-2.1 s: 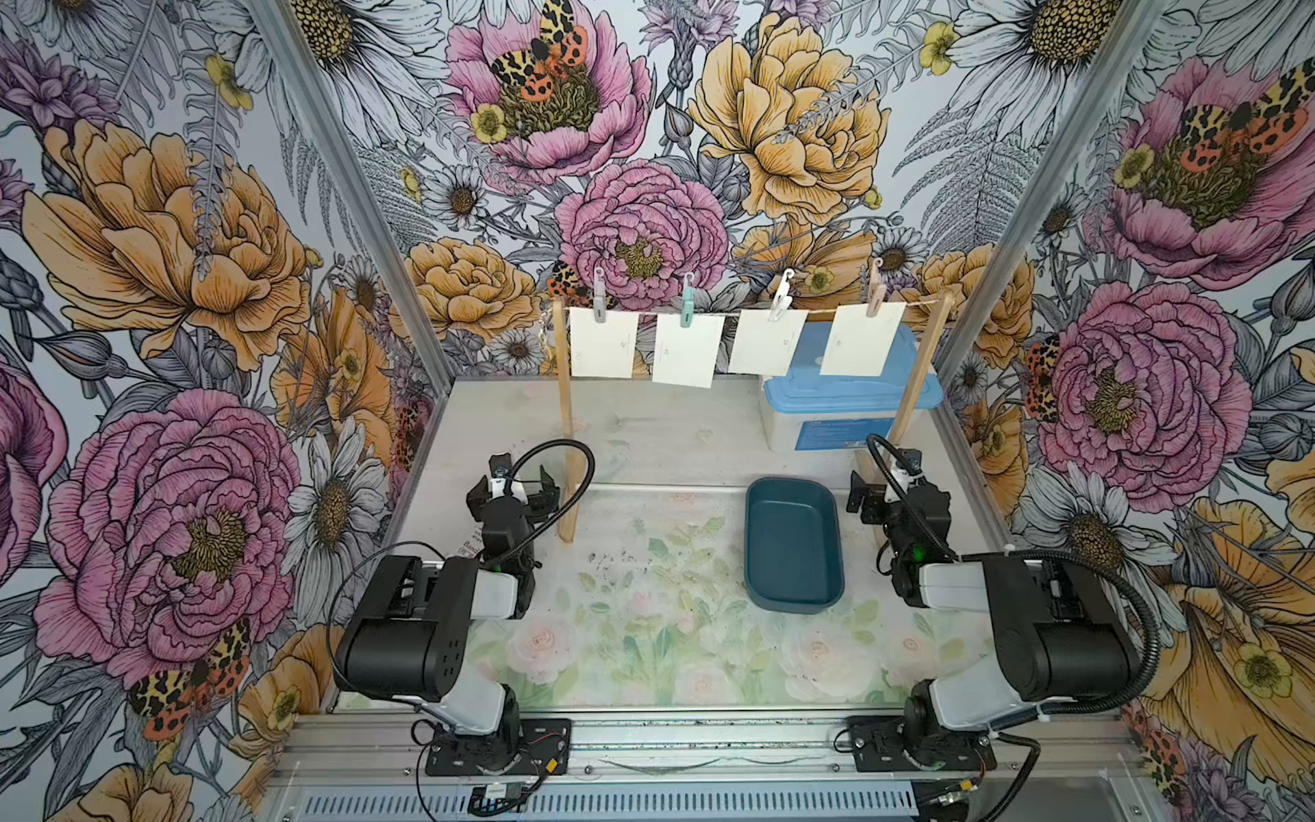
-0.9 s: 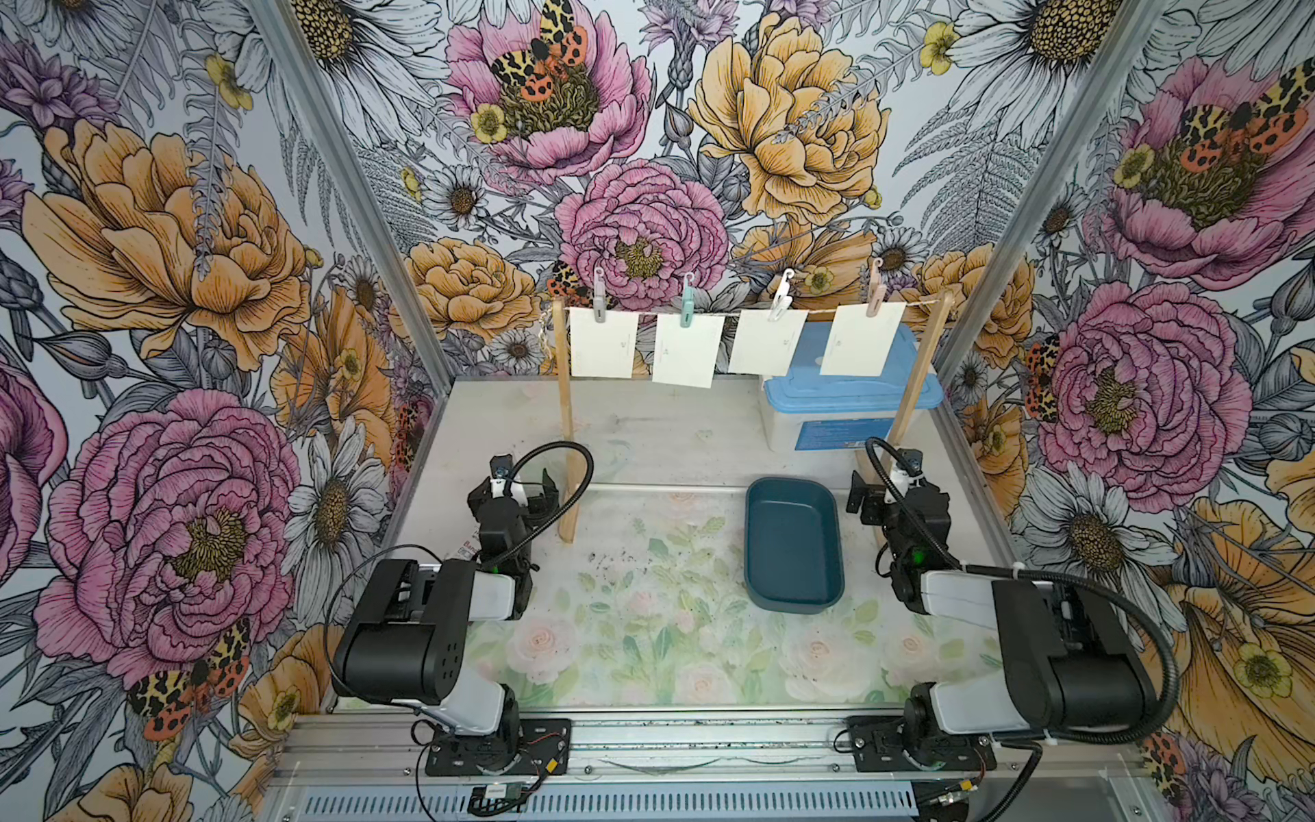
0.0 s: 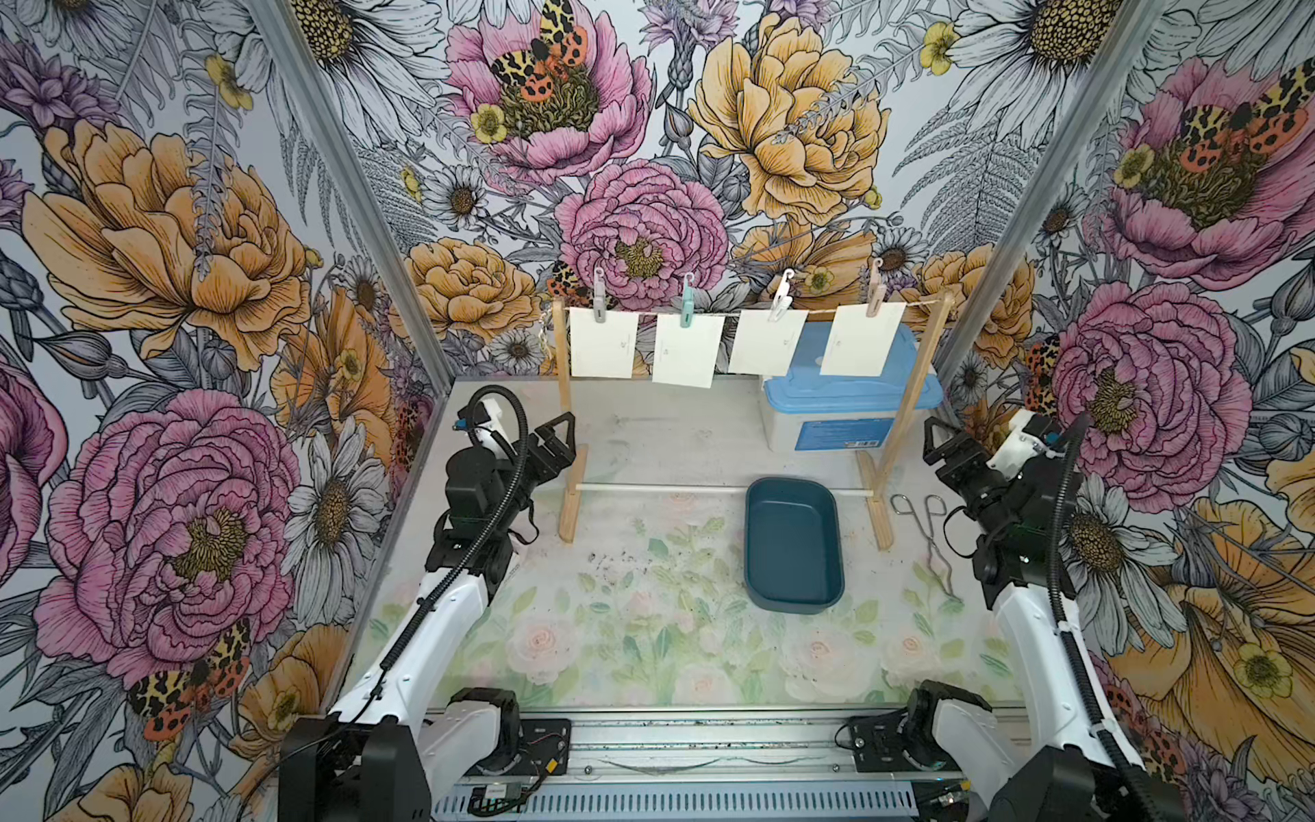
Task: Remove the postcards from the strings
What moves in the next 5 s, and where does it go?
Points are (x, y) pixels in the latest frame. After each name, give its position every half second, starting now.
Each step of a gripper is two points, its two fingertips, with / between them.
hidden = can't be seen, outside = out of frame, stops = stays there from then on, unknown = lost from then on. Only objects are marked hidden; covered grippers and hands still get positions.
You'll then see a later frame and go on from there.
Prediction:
robot's left gripper: (538, 435)/(572, 417) (659, 464)/(690, 462) (744, 446)/(781, 456) (812, 382)/(849, 396) (824, 359)/(864, 368) (836, 360)/(860, 367) (844, 383)/(854, 387) (845, 376)/(846, 376) stops
robot's right gripper: (931, 420)/(958, 444) (946, 390)/(960, 416) (943, 364)/(954, 390) (951, 351)/(968, 375) (934, 351)/(951, 370) (933, 349)/(950, 367) (928, 321)/(945, 334) (924, 266)/(940, 272) (896, 234)/(906, 236) (880, 246)/(885, 245) (879, 245)/(887, 242)

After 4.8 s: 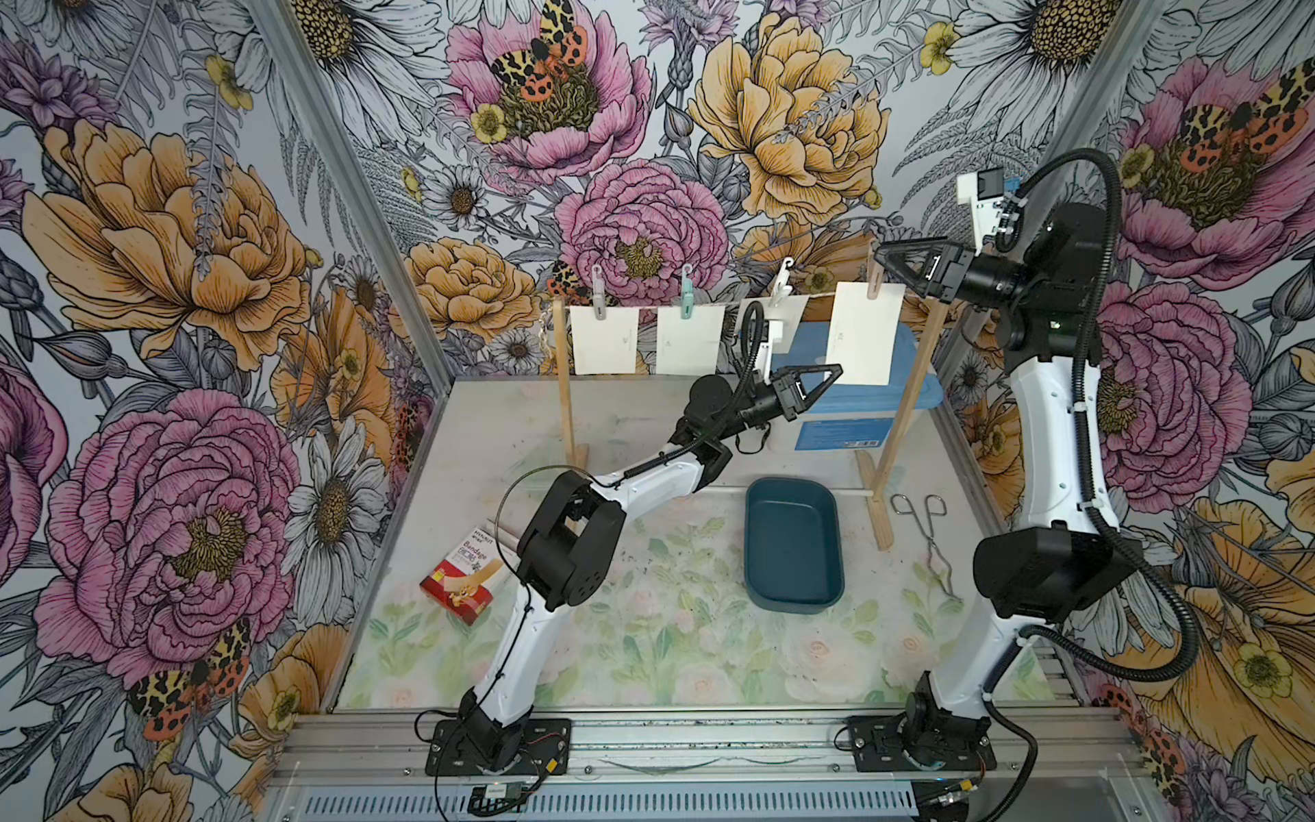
cream postcard: (863, 333) (862, 332) (861, 329) (861, 329) (862, 331) (864, 329) (865, 330) (864, 332) (851, 354) (826, 390) (797, 439)
pink clothespin: (873, 271) (873, 273) (874, 272) (875, 271) (877, 270) (880, 267) (881, 271) (881, 270) (889, 265) (899, 283) (892, 353)
robot's left gripper: (841, 368)/(841, 368) (838, 367)/(838, 367) (836, 364)/(836, 364) (838, 361)/(838, 361) (836, 364)/(836, 364) (839, 360)/(839, 360) (839, 363)/(839, 363) (838, 363)/(838, 363) (828, 384)/(828, 384) (807, 422)/(807, 422) (781, 466)/(781, 465)
robot's right gripper: (877, 252)/(882, 248) (878, 243)/(887, 240) (857, 256)/(860, 253) (863, 259)/(865, 254) (863, 261)/(864, 256) (863, 260)/(864, 256) (862, 258)/(862, 255) (862, 254)/(863, 252) (871, 240)/(873, 238) (881, 261)/(884, 259) (871, 337)/(876, 335)

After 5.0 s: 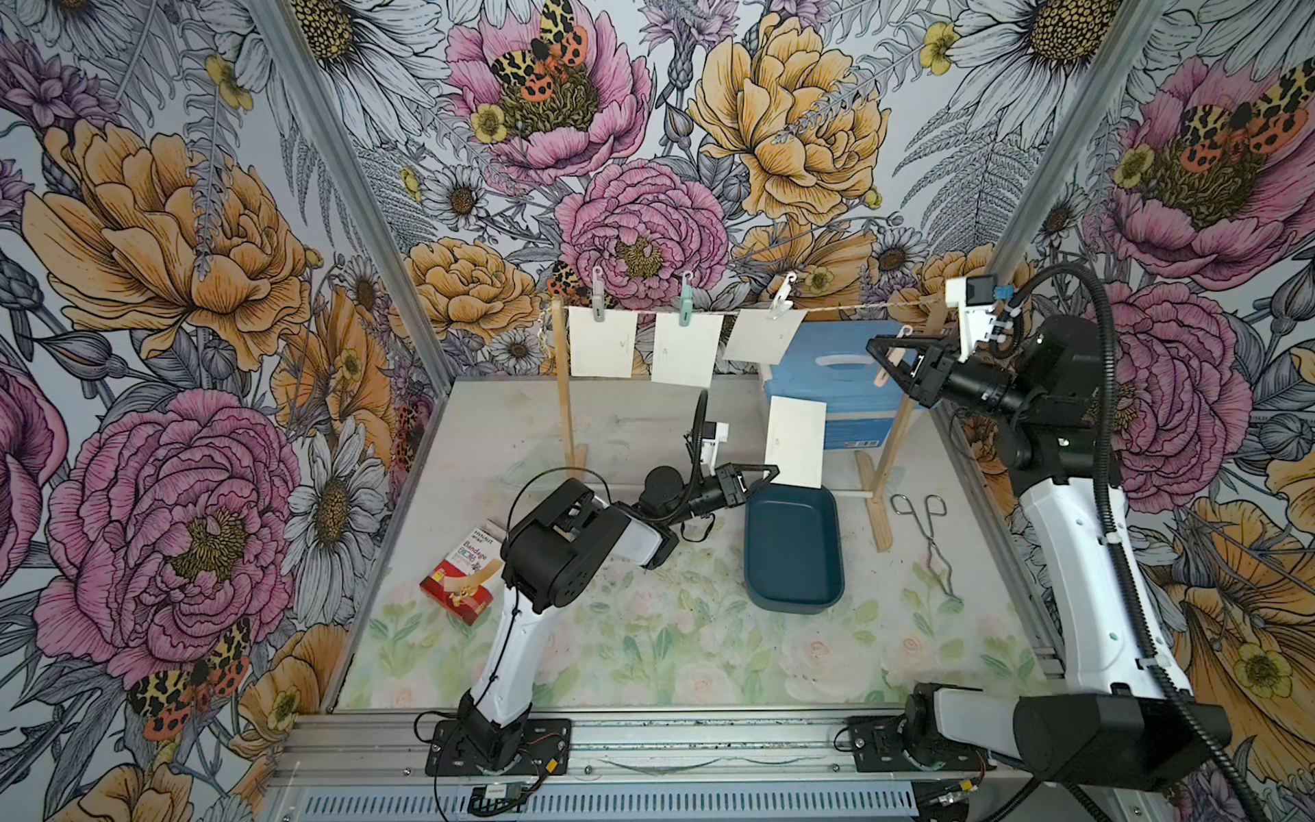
cream postcard: (795, 442) (748, 484) (707, 523) (680, 540) stops
pink clothespin: (892, 358) (845, 435) (813, 488) (799, 500) (789, 514) (780, 527) (767, 531) stops
robot's left gripper: (778, 470)/(778, 470) (736, 511)/(737, 511) (693, 552)/(694, 551) (664, 569)/(671, 562) (656, 564)/(667, 553) (626, 545)/(653, 535) (618, 546)/(664, 539) (616, 512)/(648, 501) (689, 443)/(726, 449) (711, 378)/(752, 390) (723, 349)/(766, 364)
robot's right gripper: (869, 343)/(874, 341) (821, 426)/(826, 424) (793, 472)/(799, 471) (779, 485)/(786, 485) (770, 504)/(776, 505) (763, 518)/(771, 518) (760, 519)/(782, 520) (767, 491)/(799, 488) (770, 479)/(800, 472) stops

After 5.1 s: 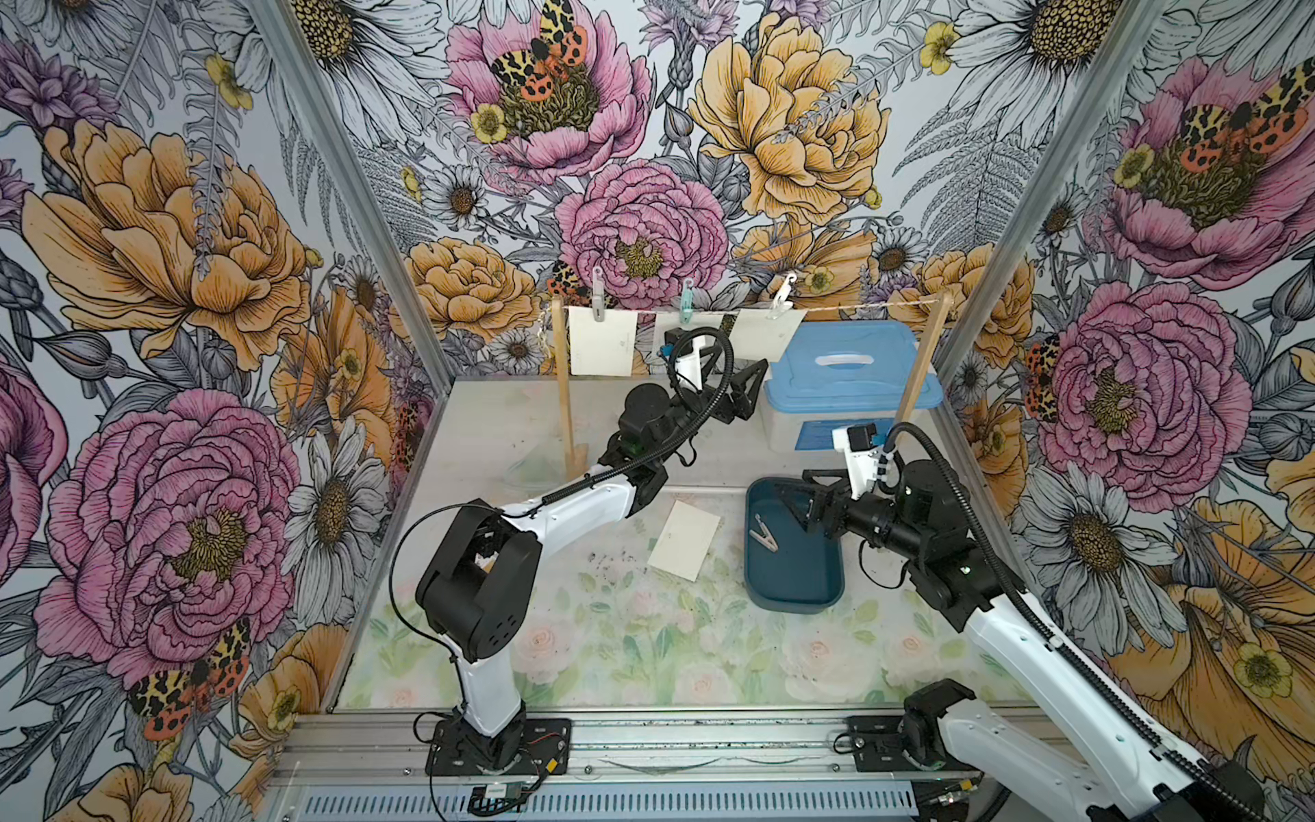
robot's left gripper: (724, 347)/(767, 363) (735, 351)/(776, 366) (745, 361)/(765, 372) (751, 368)/(760, 374) (758, 375)/(759, 375) (753, 366)/(753, 367) stops
robot's right gripper: (775, 487)/(801, 476) (776, 489)/(800, 477) (775, 491)/(799, 479) (775, 494)/(799, 483) (785, 436)/(809, 425) (806, 350)/(826, 340) (798, 298)/(813, 286) (788, 267)/(800, 258) (771, 280)/(776, 272) (767, 289)/(769, 282) (766, 289)/(768, 284)

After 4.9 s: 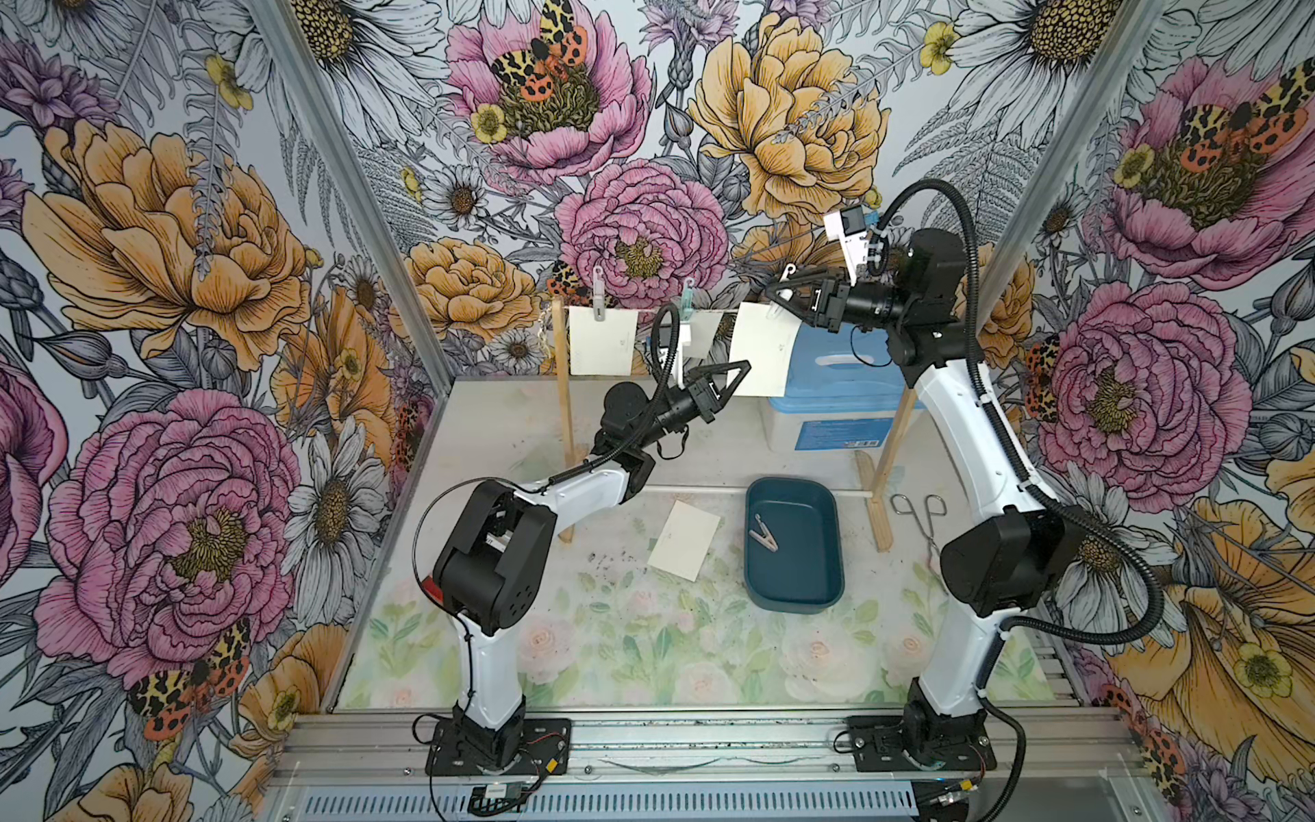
cream postcard: (762, 349) (762, 351) (762, 354) (757, 374) (748, 405) (725, 450) (697, 499) (668, 516) (646, 536) stops
white clothespin: (781, 288) (781, 288) (782, 286) (793, 286) (808, 290) (813, 337) (812, 403) (797, 446) (789, 470) (784, 490) (792, 516)
robot's left gripper: (749, 364)/(750, 365) (749, 364)/(750, 364) (749, 366)/(749, 366) (745, 387)/(745, 387) (738, 424)/(738, 424) (725, 460)/(725, 460) (688, 514)/(688, 514) (662, 530)/(662, 529) (633, 547)/(643, 541) (606, 560)/(630, 549) (636, 535)/(665, 532)
robot's right gripper: (766, 290)/(768, 285) (764, 287)/(766, 283) (765, 282)/(768, 279) (776, 274)/(779, 270) (793, 279)/(797, 274) (800, 323)/(805, 319) (796, 395)/(801, 390) (782, 439)/(787, 436) (774, 463)/(779, 461) (768, 483)/(774, 480) (778, 504)/(785, 504)

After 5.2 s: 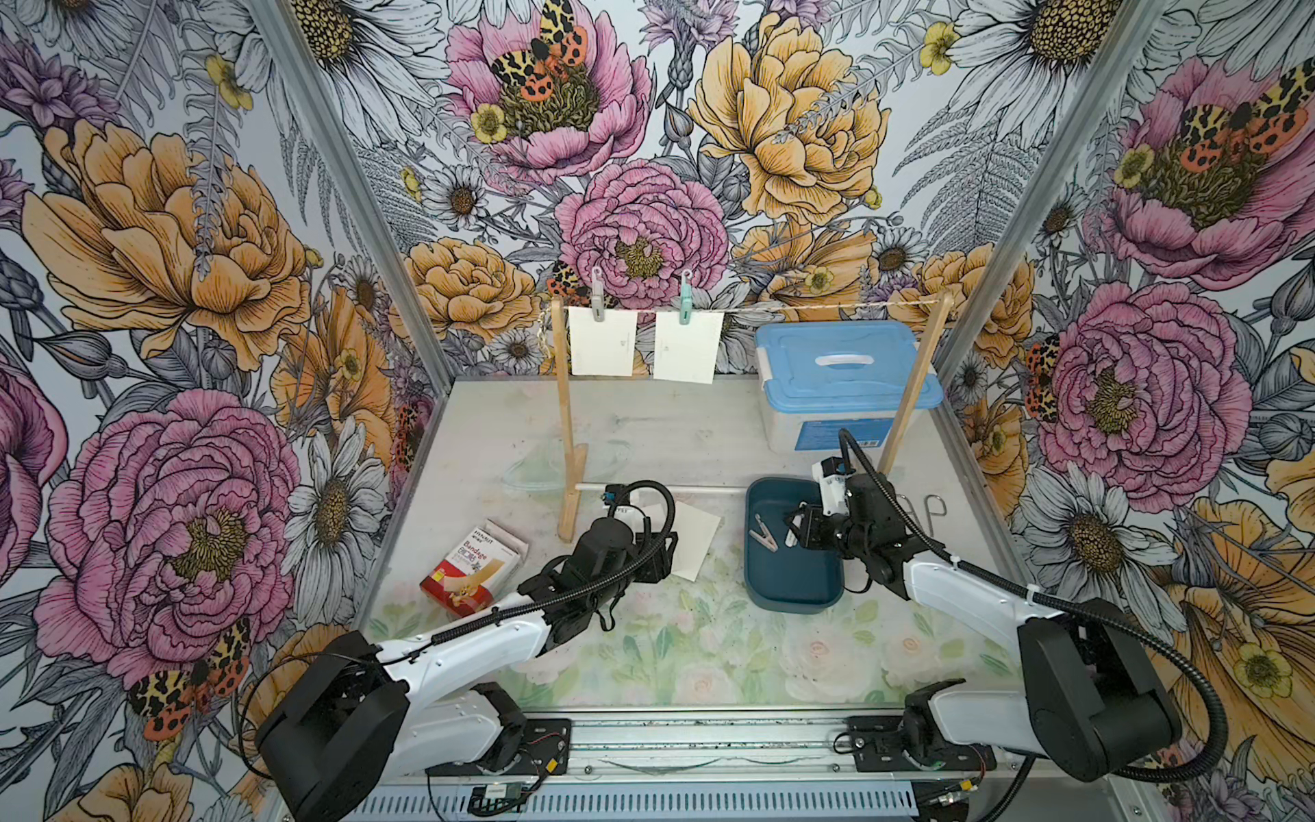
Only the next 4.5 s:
robot's left gripper: (646, 536)/(676, 537) (654, 519)/(684, 522) (662, 505)/(692, 509) (668, 475)/(701, 479) (654, 411)/(689, 413) (650, 361)/(682, 364) (677, 359)/(691, 363) (696, 386)/(703, 388) (692, 392)/(692, 392) (688, 380)/(688, 380)
robot's right gripper: (784, 517)/(792, 517) (784, 526)/(801, 528) (780, 501)/(807, 503) (776, 490)/(804, 487) (759, 486)/(785, 477) (752, 486)/(777, 473) (749, 486)/(774, 473) (745, 465)/(770, 450) (732, 414)/(757, 398) (722, 318)/(741, 302)

